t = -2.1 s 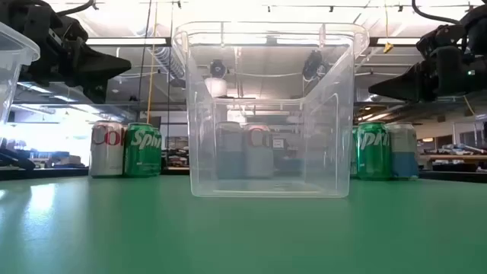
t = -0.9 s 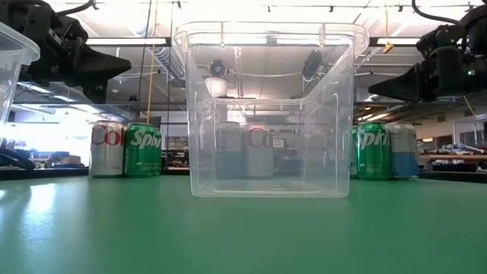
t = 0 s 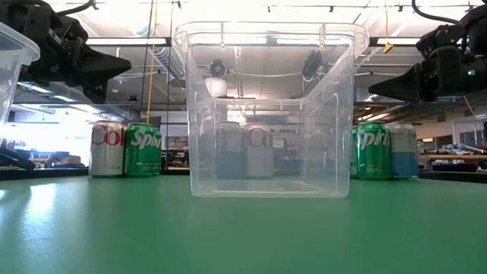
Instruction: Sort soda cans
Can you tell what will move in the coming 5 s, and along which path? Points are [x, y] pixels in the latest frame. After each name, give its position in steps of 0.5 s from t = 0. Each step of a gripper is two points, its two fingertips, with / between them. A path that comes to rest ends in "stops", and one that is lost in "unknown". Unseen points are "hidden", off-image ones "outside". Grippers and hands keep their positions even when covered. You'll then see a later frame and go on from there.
robot's left gripper: [130, 66]/[130, 65] [129, 53]/[129, 53] [129, 21]/[129, 21] [158, 15]/[158, 15] [130, 31]/[130, 31] [109, 71]/[109, 71] [102, 96]/[102, 96] [108, 106]/[114, 106] [108, 116]/[118, 116] [105, 121]/[119, 120] [98, 118]/[112, 119]

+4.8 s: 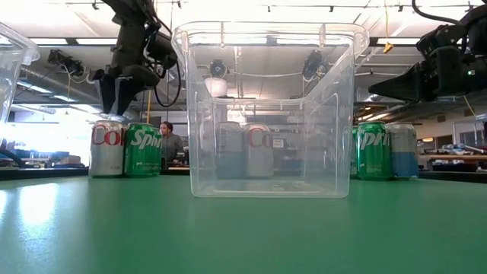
silver Diet Coke can: [107, 149] [108, 149] [113, 149] [112, 149] [112, 149] [112, 149] [112, 149] [112, 149] [110, 148] [110, 146] [145, 114]
green Sprite can: [141, 150] [141, 150] [147, 150] [148, 150] stops
robot's left gripper: [106, 113]/[119, 114] [98, 123]/[112, 125] [107, 125]/[121, 127] [103, 125]/[116, 127] [106, 116]/[120, 116] [107, 122]/[122, 122] [107, 122]/[121, 122] [109, 127]/[122, 128] [103, 124]/[113, 124] [103, 117]/[111, 116] [137, 91]/[147, 85]

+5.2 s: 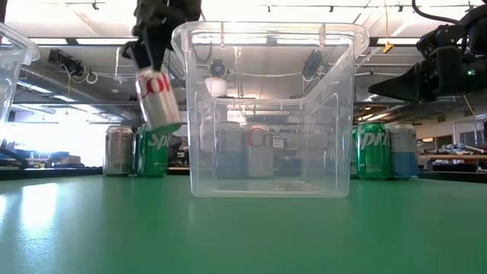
silver Diet Coke can: [158, 100] [157, 52] hidden hidden hidden [170, 3] hidden hidden hidden [133, 21] [87, 82]
robot's left gripper: [146, 78]/[155, 69] [140, 31]/[147, 10] outside outside outside outside outside outside outside outside [105, 37]/outside
robot's right gripper: [370, 89]/[370, 89] [370, 89]/[370, 89] [370, 89]/[370, 89] [370, 89]/[370, 89] [370, 89]/[370, 89] [370, 89]/[370, 89] [370, 89]/[370, 89] [370, 89]/[370, 89] [372, 48]/[372, 48] [375, 40]/[375, 40] [375, 41]/[375, 41]

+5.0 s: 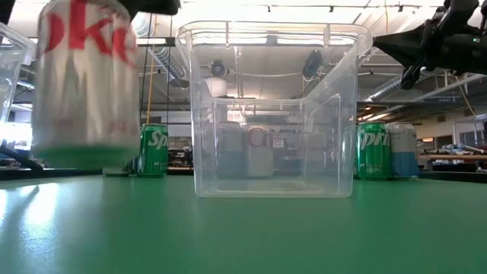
silver Diet Coke can: [87, 82] [57, 92] [65, 99] [24, 102] [40, 103] [41, 104] [43, 106] [81, 55] [130, 9] [122, 9] hidden
robot's left gripper: [105, 37]/outside [96, 44]/[49, 4] [73, 41]/outside [34, 46]/outside [74, 53]/outside [78, 63]/[23, 2] [68, 107]/[3, 74] [70, 39]/outside outside [60, 6]/outside outside
robot's right gripper: [375, 41]/[375, 41] [373, 46]/[373, 46] [373, 46]/[373, 46] [373, 47]/[373, 47] [373, 47]/[373, 47] [373, 46]/[373, 47] [374, 45]/[372, 49] [373, 50]/[371, 54] stops

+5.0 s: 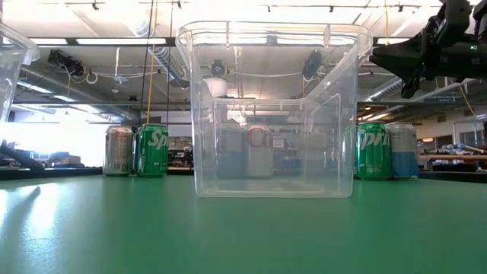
silver Diet Coke can: hidden hidden [35, 80] [34, 90] [32, 108] [30, 125] [26, 132] [20, 132] [17, 132] [17, 132] [22, 132]
clear plastic bin with label: [11, 73] [31, 88] [51, 103] [59, 109] [58, 109] stops
robot's left gripper: outside [45, 32]/outside [62, 57]/[53, 43] [33, 102]/[14, 94] [28, 109]/[5, 102] [41, 111]/[22, 107] [28, 105]/[5, 105] [38, 94]/[16, 88] [53, 66]/[34, 51] outside outside

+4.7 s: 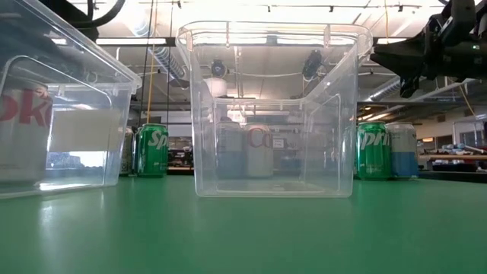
silver Diet Coke can: [17, 132] [26, 133] stops
robot's left gripper: outside outside [73, 39]/[73, 39] [155, 14]/[155, 14] [143, 55]/[143, 55] [117, 89]/[118, 89] [118, 107]/[125, 109] [113, 119]/[121, 121] [117, 130]/[127, 130] [117, 125]/[128, 125] [115, 131]/[126, 132]
robot's right gripper: [374, 51]/[372, 55] [374, 50]/[372, 55] [374, 49]/[372, 54] [359, 45]/[358, 50] [325, 60]/[325, 64] [314, 65]/[315, 69] [314, 63]/[315, 70] stops

